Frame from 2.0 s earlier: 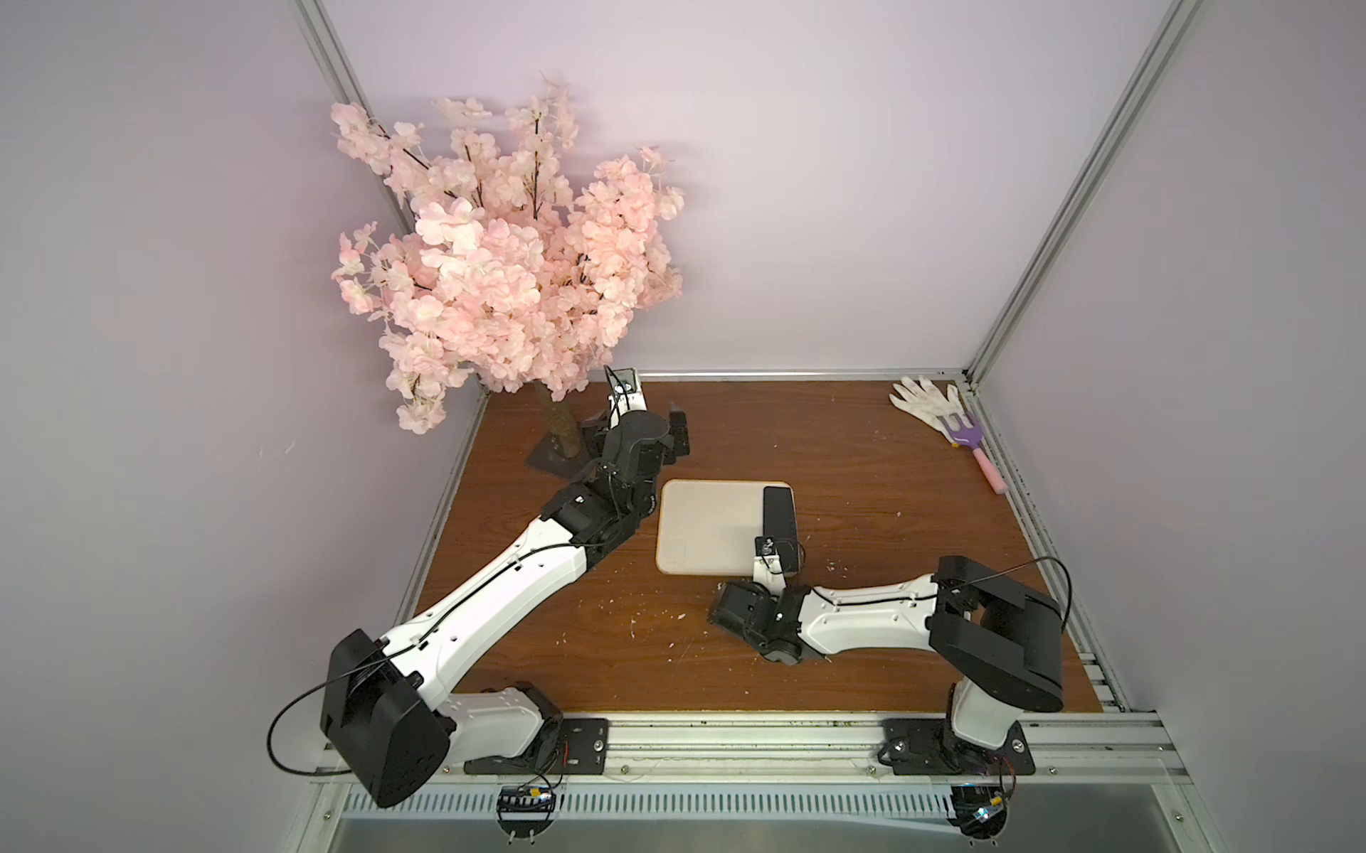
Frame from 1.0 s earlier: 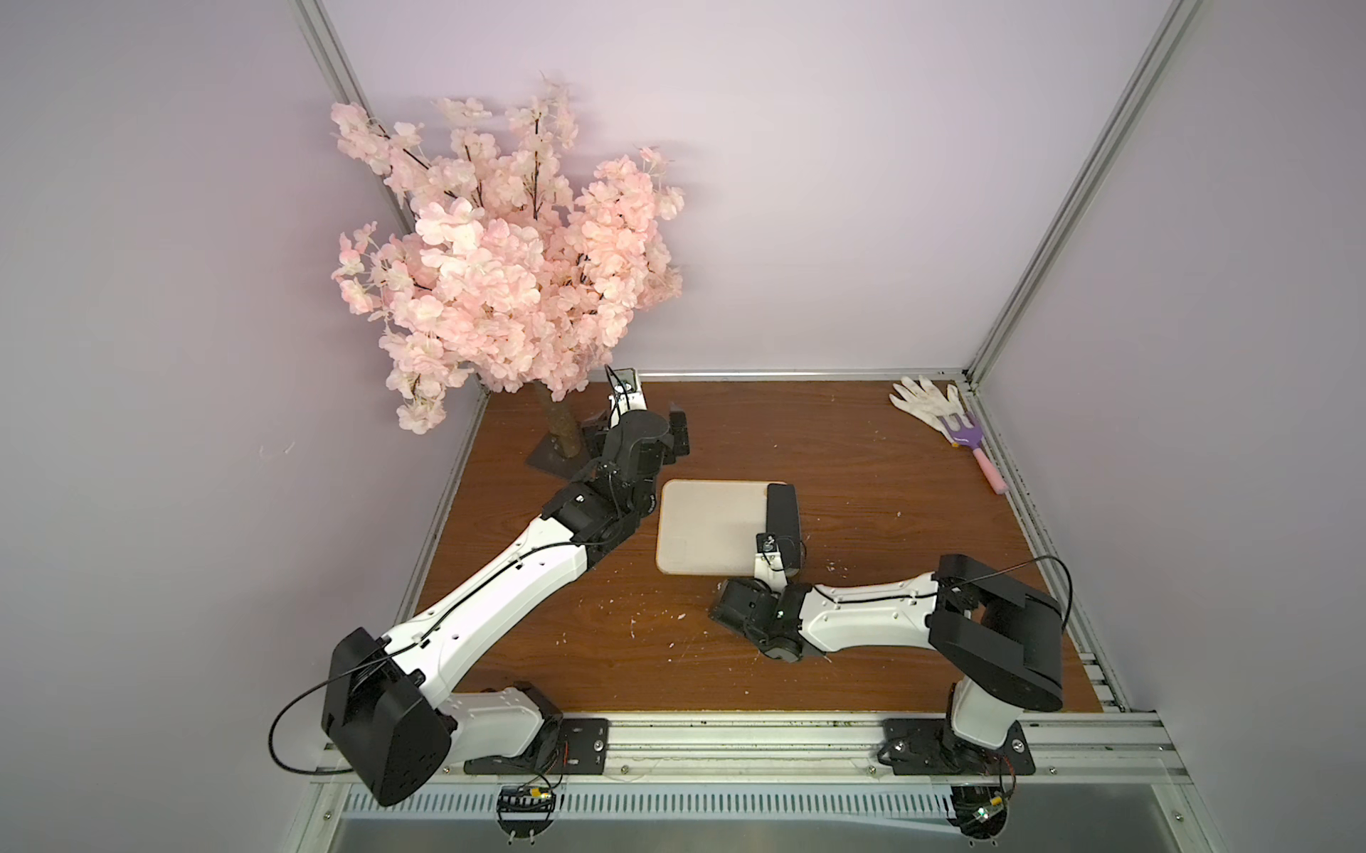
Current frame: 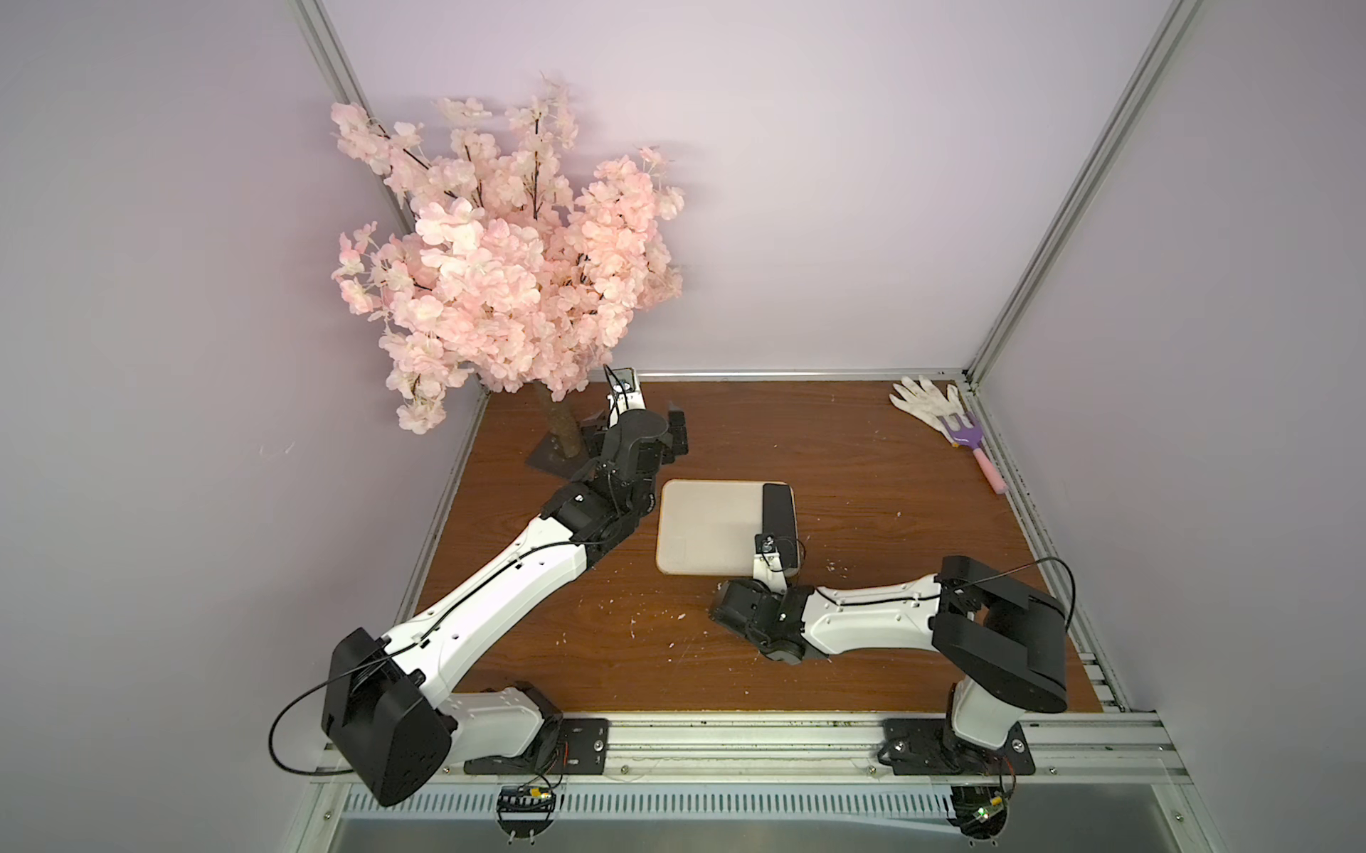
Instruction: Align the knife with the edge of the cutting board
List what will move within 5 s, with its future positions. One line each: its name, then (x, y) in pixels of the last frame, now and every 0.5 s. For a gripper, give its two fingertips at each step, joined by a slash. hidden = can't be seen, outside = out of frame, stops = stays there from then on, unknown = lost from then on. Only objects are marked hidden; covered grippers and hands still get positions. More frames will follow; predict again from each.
robot's left gripper: (606, 412)/(667, 405) (606, 412)/(667, 405) (606, 412)/(667, 405) (603, 412)/(664, 404) (600, 417)/(660, 411) (564, 420)/(621, 408) (560, 446)/(615, 435) (504, 462)/(562, 441) (469, 493)/(522, 460) (493, 473)/(551, 458) (523, 474)/(577, 469)
robot's right gripper: (759, 585)/(775, 583) (759, 585)/(775, 583) (754, 585)/(780, 583) (739, 582)/(790, 575) (742, 553)/(795, 543) (804, 504)/(855, 499) (844, 481)/(896, 482) (875, 449)/(927, 457) (904, 455)/(957, 468) (906, 474)/(960, 484) (910, 481)/(965, 491)

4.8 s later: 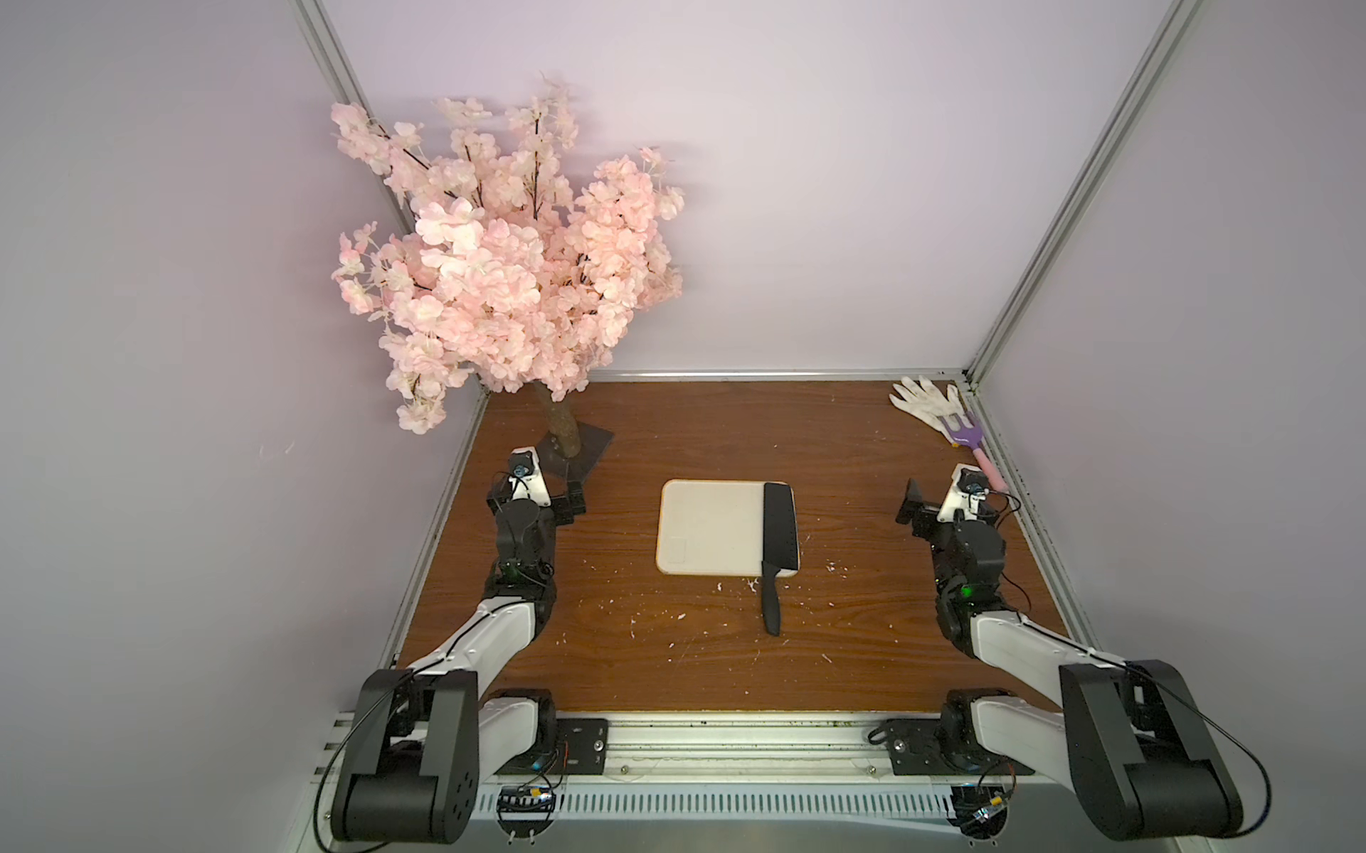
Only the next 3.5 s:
robot's left gripper: (513, 474)/(569, 467) (534, 481)/(586, 477) (543, 496)/(594, 493) stops
robot's right gripper: (910, 479)/(965, 489) (903, 492)/(957, 500) (893, 495)/(946, 500) (879, 493)/(930, 490) stops

